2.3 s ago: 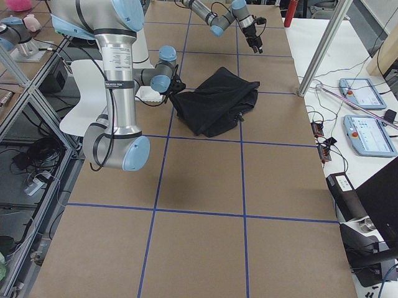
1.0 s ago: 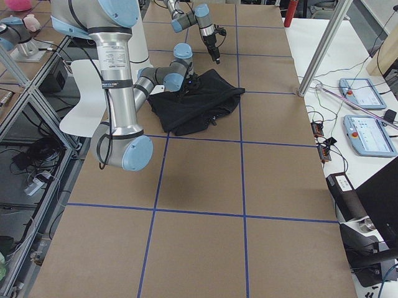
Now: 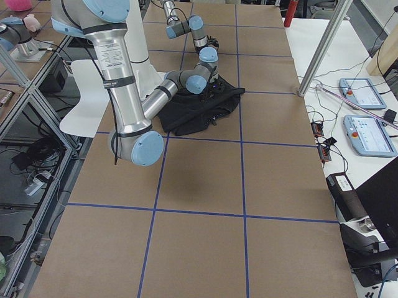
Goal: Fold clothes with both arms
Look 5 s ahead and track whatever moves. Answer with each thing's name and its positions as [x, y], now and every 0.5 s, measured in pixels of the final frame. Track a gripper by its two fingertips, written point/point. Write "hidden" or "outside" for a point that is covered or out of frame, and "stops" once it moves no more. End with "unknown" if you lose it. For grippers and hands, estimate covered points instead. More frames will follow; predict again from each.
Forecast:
black shirt: [197, 104] [198, 104] [198, 104] [211, 99] [228, 92] [232, 91] stops
robot's left gripper: [206, 69]/[210, 72] [207, 71]/[210, 74] [209, 72]/[209, 72] [226, 62]/[226, 62] [258, 64]/[258, 64] [271, 65]/[272, 66] [263, 56]/[267, 58] [249, 47]/[252, 49] stops
robot's right gripper: [218, 95]/[205, 103] [219, 97]/[205, 104] [219, 97]/[205, 105] [218, 97]/[205, 104] [219, 97]/[205, 104] [219, 94]/[206, 102] [211, 88]/[200, 97] [196, 86]/[191, 94] [192, 90]/[190, 96] [191, 91]/[191, 92] [191, 92]/[191, 92]

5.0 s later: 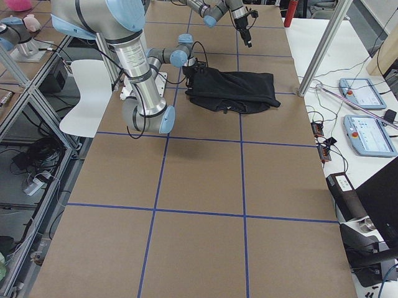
black shirt: [231, 91] [227, 92] [223, 93] [223, 93] [223, 93] [223, 93] [222, 94] [220, 95] stops
robot's right gripper: [191, 91]/[191, 91] [183, 97]/[183, 97] [180, 102]/[180, 103] [187, 95]/[181, 101] [195, 94]/[191, 102] [197, 97]/[196, 100] [198, 99]/[198, 99] [196, 101]/[196, 101] [187, 109]/[187, 109] [194, 100]/[191, 105] [195, 92]/[185, 99]

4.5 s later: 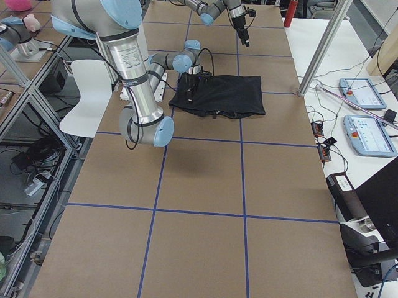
robot's left gripper: [244, 45]/[247, 47] [244, 45]/[247, 47] [244, 45]/[247, 47] [244, 45]/[247, 47] [244, 45]/[248, 47] [244, 45]/[248, 47] [244, 45]/[248, 47] [244, 45]/[248, 47] [244, 45]/[248, 47] [232, 48]/[237, 48] [205, 59]/[210, 59]
robot's right gripper: [194, 99]/[191, 105] [195, 92]/[184, 99] [194, 97]/[181, 102] [190, 99]/[177, 104] [188, 100]/[175, 105] [185, 101]/[173, 106] [183, 102]/[174, 106] [182, 102]/[177, 104] [183, 99]/[182, 100] stops

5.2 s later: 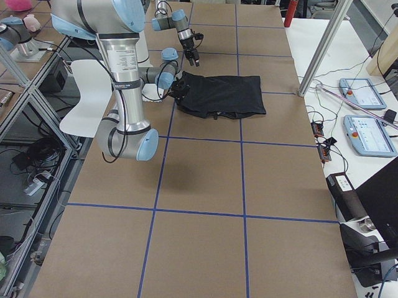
black shirt: [221, 96] [221, 96] [221, 96] [220, 95] [220, 95] [224, 95] [228, 95] [232, 95] [236, 96] [240, 96] [241, 96]
robot's left gripper: [195, 65]/[200, 65] [185, 70]/[190, 72] [183, 73]/[187, 74] [182, 74]/[183, 75] [182, 70]/[183, 70] [181, 61]/[181, 61] [202, 51]/[202, 51] [238, 59]/[238, 59] [260, 63]/[264, 63] [258, 60]/[264, 61] [248, 46]/[248, 49]
robot's right gripper: [182, 101]/[181, 101] [182, 101]/[181, 101] [182, 101]/[181, 101] [182, 101]/[181, 101] [181, 101]/[181, 101] [180, 95]/[179, 95] [194, 91]/[194, 91] [234, 94]/[234, 95] [266, 98]/[261, 100] [276, 92]/[264, 98] [268, 113]/[260, 124]

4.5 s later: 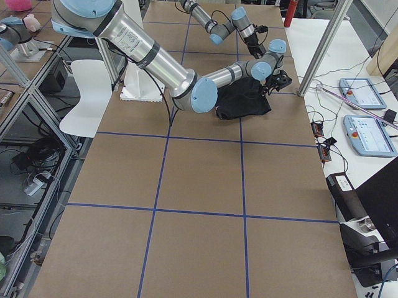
robot's left gripper: [257, 60]/[264, 60] [247, 44]/[247, 48] [239, 18]/[234, 24] [235, 1]/[228, 7] outside/[225, 4] outside/[222, 2] outside outside outside stops
robot's right gripper: [276, 92]/[263, 99] [267, 116]/[259, 127] [252, 156]/[250, 171] [238, 182]/[239, 202] [230, 183]/[232, 204] [229, 181]/[231, 201] [223, 174]/[225, 194] stops

